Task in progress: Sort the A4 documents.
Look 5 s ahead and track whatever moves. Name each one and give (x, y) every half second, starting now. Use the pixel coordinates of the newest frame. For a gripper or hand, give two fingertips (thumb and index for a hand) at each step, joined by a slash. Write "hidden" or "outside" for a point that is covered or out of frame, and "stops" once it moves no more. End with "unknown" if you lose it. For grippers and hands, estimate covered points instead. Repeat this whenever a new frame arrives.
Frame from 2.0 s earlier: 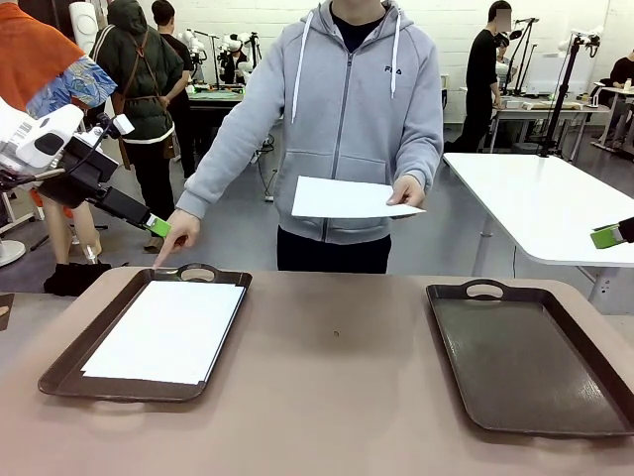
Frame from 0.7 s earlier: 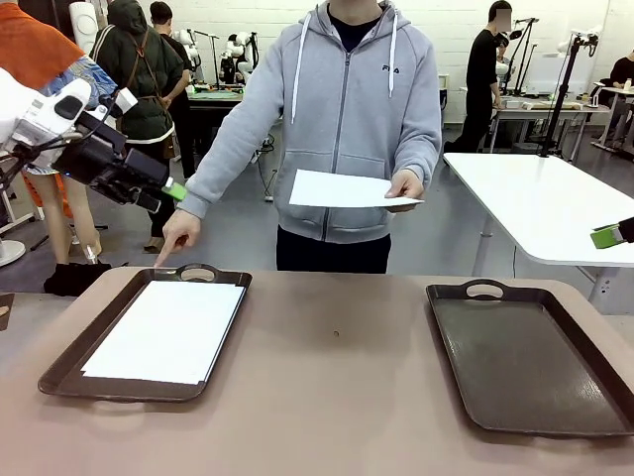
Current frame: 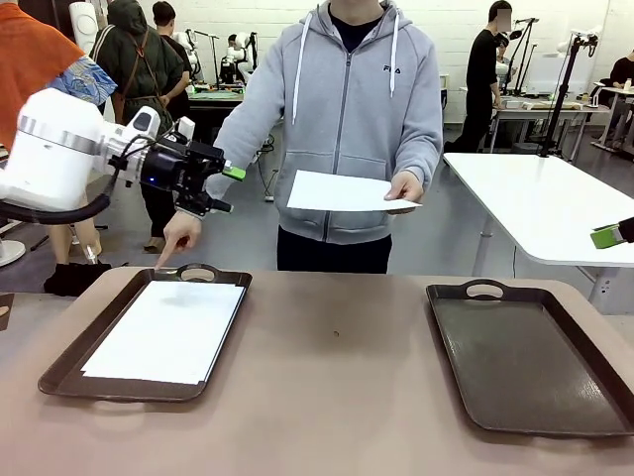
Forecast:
white A4 paper sheet: (348, 192) (347, 193) (343, 192) (340, 190) (340, 190) (338, 191) (337, 191) (336, 193) (335, 198) (335, 203) (320, 214)
robot's left gripper: (244, 179)/(233, 209) (271, 168)/(263, 204) (293, 169)/(289, 208) (304, 164)/(302, 205) (308, 167)/(306, 207) (312, 176)/(311, 197) (313, 185)/(313, 188) stops

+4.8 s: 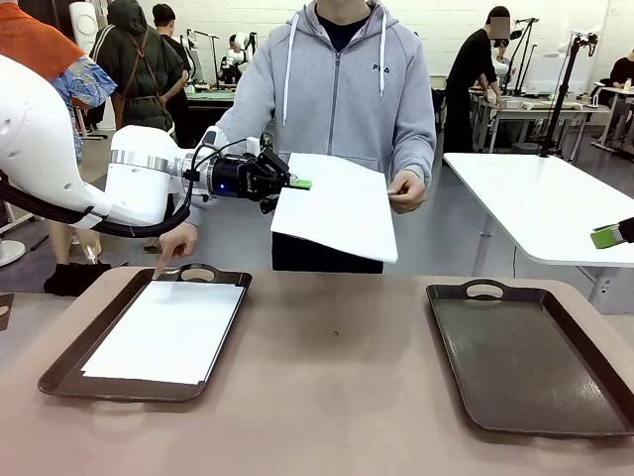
white A4 paper sheet: (335, 206) (297, 227) (259, 247) (227, 267) (204, 286) (193, 299) (183, 312) (174, 323) (168, 324) (160, 318) (160, 323)
hand on the left: (185, 254)/(155, 279) (185, 253)/(155, 278) (185, 252)/(156, 278) (186, 251)/(157, 276) (187, 250)/(158, 273) (188, 250)/(159, 272) (188, 251)/(160, 271) (188, 251)/(161, 269) stops
hand on the right: (387, 192)/(389, 197) (386, 221)/(390, 225) (385, 249)/(390, 253) (384, 266)/(390, 270) stops
robot's left gripper: (311, 189)/(311, 189) (311, 197)/(311, 197) (274, 213)/(274, 213) (220, 238)/(220, 238) (198, 252)/(198, 253) (189, 268)/(189, 268) (172, 282)/(172, 282) (163, 294)/(163, 295) (155, 301)/(155, 301) (145, 301)/(145, 301) (151, 304)/(136, 306)

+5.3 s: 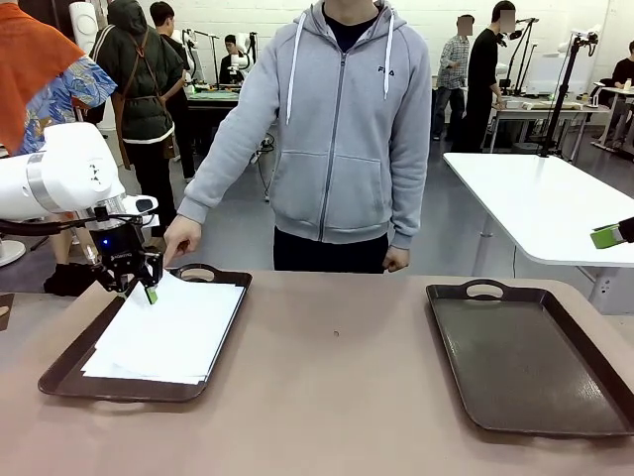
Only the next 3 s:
hand on the left: (189, 250)/(163, 267) (192, 243)/(166, 262) (205, 242)/(182, 260) (234, 250)/(219, 263) (264, 258)/(256, 266) (279, 262)/(274, 268) (283, 263)/(278, 269)
hand on the right: (383, 265)/(389, 269) (383, 265)/(390, 269) (384, 265)/(391, 269) (386, 264)/(393, 268) (388, 264)/(395, 268) (391, 265)/(398, 269) (395, 268)/(402, 272)

